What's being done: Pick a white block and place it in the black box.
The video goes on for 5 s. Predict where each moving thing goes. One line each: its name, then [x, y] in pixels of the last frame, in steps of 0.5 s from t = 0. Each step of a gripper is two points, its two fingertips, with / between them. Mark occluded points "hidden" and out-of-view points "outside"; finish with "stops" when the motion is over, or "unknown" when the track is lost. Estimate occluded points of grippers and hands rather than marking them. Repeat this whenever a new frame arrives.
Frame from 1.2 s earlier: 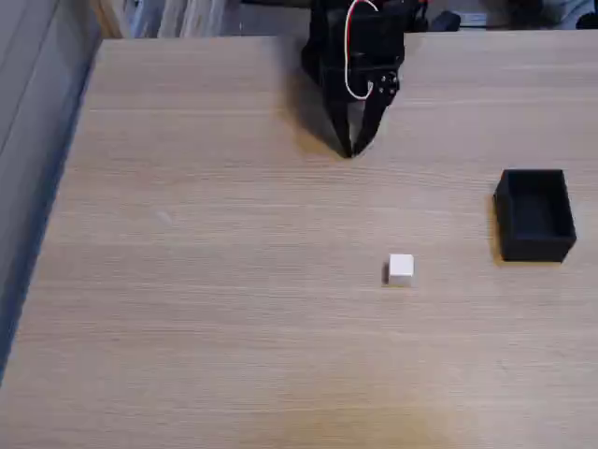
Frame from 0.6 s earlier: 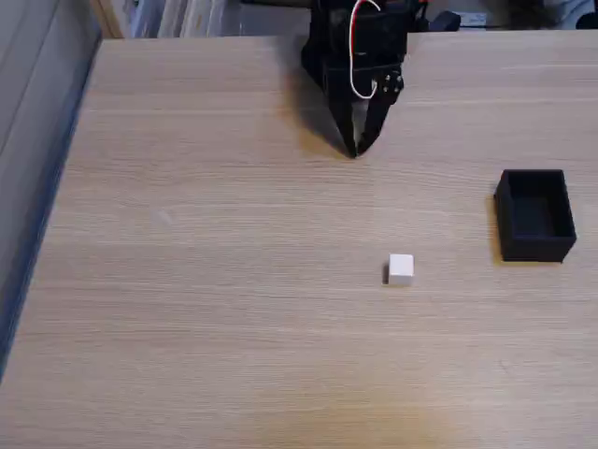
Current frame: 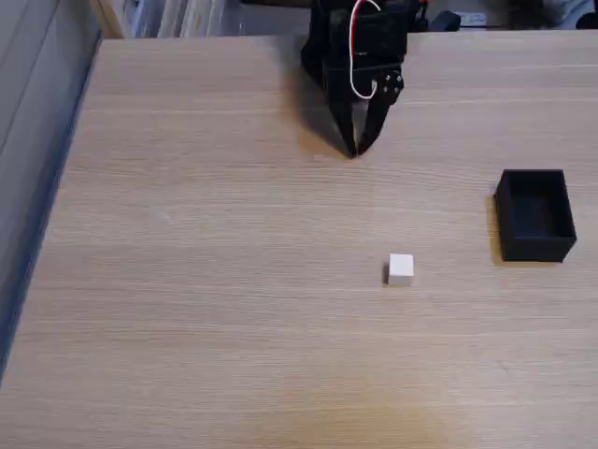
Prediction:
white block: [401, 269] [401, 269] [401, 269] [401, 269] [401, 269] [401, 269] [401, 269] [401, 269] [401, 269] [399, 269] [388, 263]
gripper: [358, 151]/[358, 151] [358, 151]/[358, 151] [358, 152]/[358, 152] [362, 146]/[372, 144] [379, 159]/[426, 157] [389, 201]/[442, 204] [387, 242]/[440, 248] [384, 261]/[435, 270] [381, 269]/[430, 279] [380, 268]/[422, 277] [380, 266]/[397, 270]

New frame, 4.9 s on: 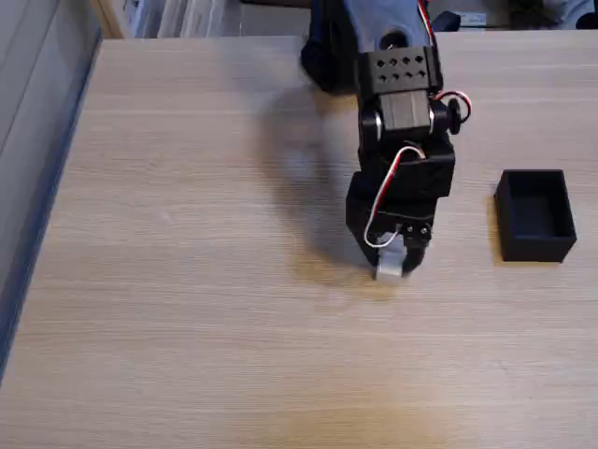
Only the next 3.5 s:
white block: [391, 267] [380, 247] [436, 175] [521, 132] [556, 158] [538, 205] [543, 226] [546, 229]
gripper: [380, 269]/[403, 274] [372, 246]/[388, 248] [429, 180]/[446, 176] [510, 143]/[525, 135] [543, 168]/[559, 161] [540, 180]/[581, 162] [519, 176]/[519, 176] [430, 163]/[430, 163]

